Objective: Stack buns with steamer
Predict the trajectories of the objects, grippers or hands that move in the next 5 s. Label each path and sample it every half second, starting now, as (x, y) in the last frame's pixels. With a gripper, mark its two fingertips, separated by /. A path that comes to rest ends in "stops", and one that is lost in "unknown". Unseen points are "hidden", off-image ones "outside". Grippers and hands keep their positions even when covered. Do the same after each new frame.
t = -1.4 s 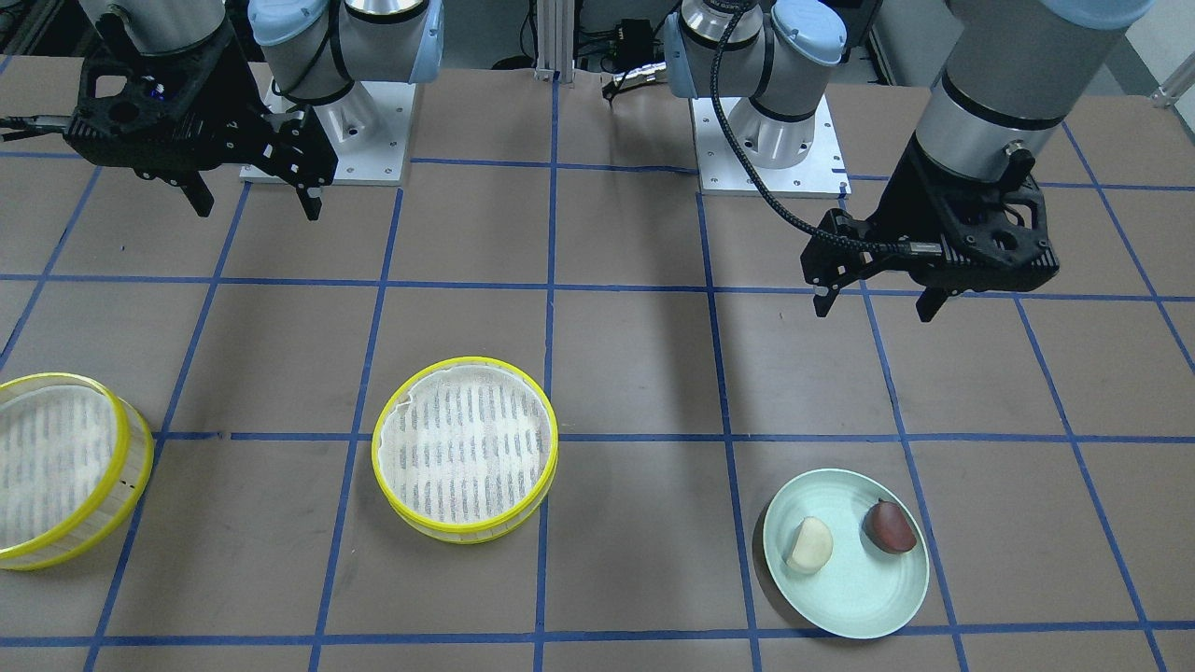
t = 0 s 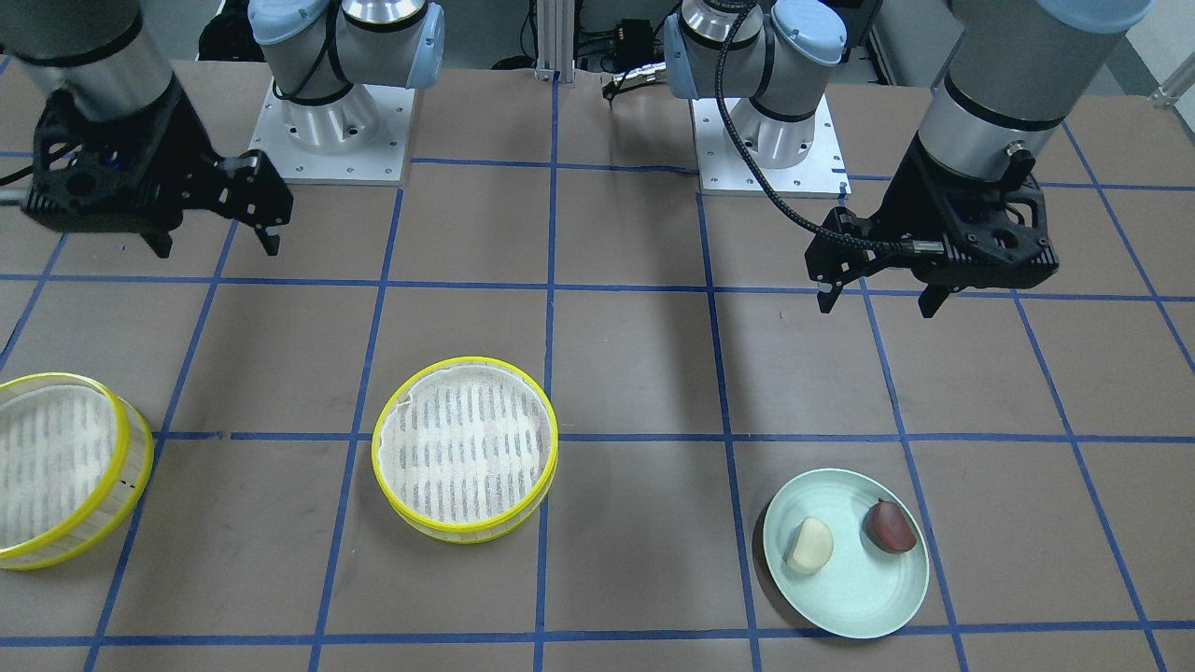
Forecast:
white bun: (809, 545) (809, 545) (809, 545) (812, 550) (819, 561) (825, 572) (733, 549) (603, 514) (538, 497) hidden hidden
yellow-rimmed steamer tray: (50, 469) (50, 469) (50, 469) (48, 464) (43, 455) (39, 447) (37, 442) (37, 440) (38, 438) (41, 434) (56, 424)
robot's left gripper: (920, 315)/(828, 311) (927, 386)/(840, 386) (904, 501)/(822, 495) (857, 551)/(788, 536) (828, 552)/(782, 540) (831, 565)/(817, 563) (751, 545)/(741, 545) (599, 505)/(591, 505) (518, 461)/(512, 461) (534, 441)/(489, 439) (545, 437)/(475, 434)
robot's right gripper: (173, 301)/(73, 298) outside outside outside outside outside outside outside outside outside outside

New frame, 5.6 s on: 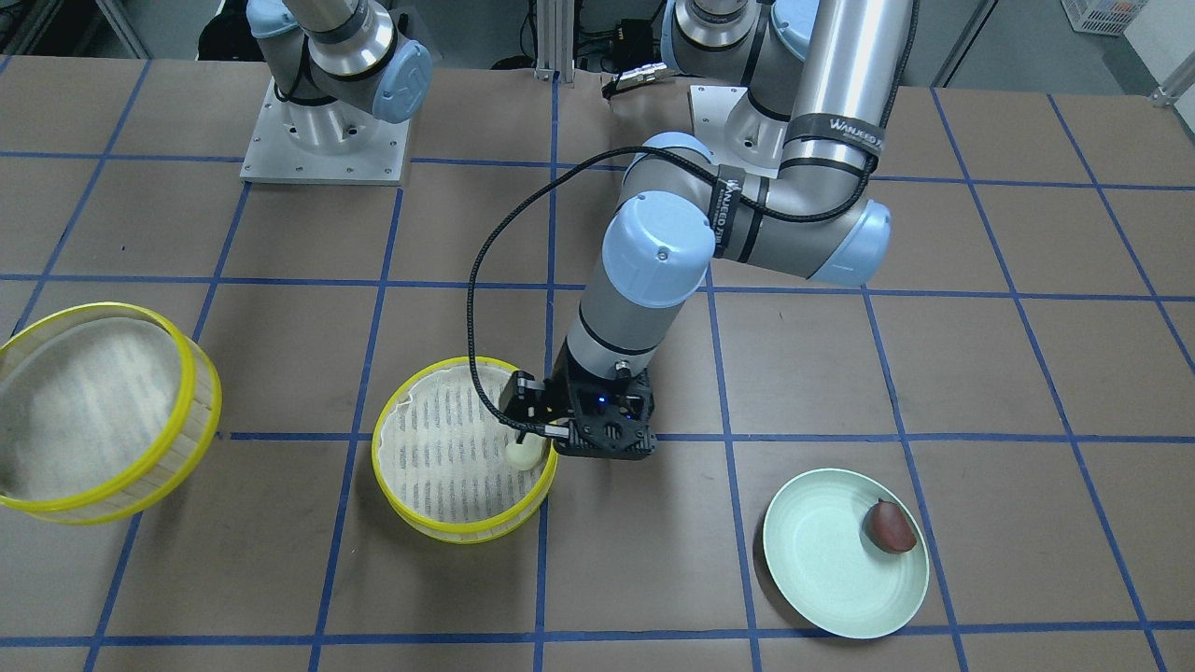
dark brown bun: (891, 526) (891, 526) (891, 526) (891, 526) (891, 526) (891, 526) (891, 527) (893, 530) (835, 494) (758, 462) (651, 434)
yellow-rimmed steamer tray: (101, 413) (240, 416) (379, 420) (450, 425) (453, 430) stops
robot's left gripper: (601, 444)/(525, 439) (827, 477)/(742, 464) (938, 487)/(856, 468) (929, 488)/(856, 472) (913, 503)/(849, 490) (913, 527)/(859, 518) (897, 533)/(875, 529) (895, 521)/(887, 520) (860, 488)/(852, 487) (750, 450)/(743, 450) (629, 424)/(622, 425)
robot's right gripper: outside (177, 388)/(169, 387) (337, 393)/(330, 391) (363, 401)/(356, 400) (368, 411)/(361, 410) (368, 411)/(361, 409) (370, 408)/(363, 406) (372, 408)/(365, 406) (372, 408)/(365, 406) (392, 412)/(332, 399) (300, 387)/(215, 377)

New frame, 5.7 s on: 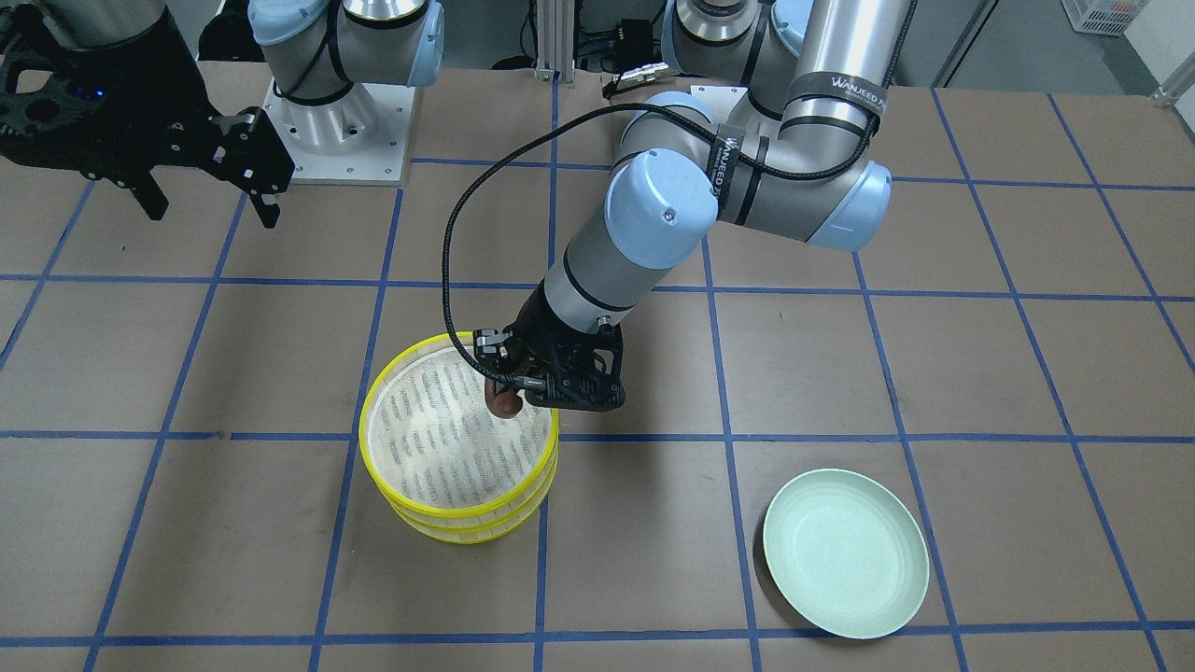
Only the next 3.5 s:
robot's left gripper: (506, 390)/(499, 389) (518, 391)/(472, 386) (535, 390)/(461, 382) (580, 394)/(500, 383) (711, 371)/(625, 362) (862, 299)/(770, 297) (916, 254)/(823, 253) (913, 251)/(822, 249)
robot's right gripper: (269, 228)/(167, 220) (292, 229)/(188, 224) stops

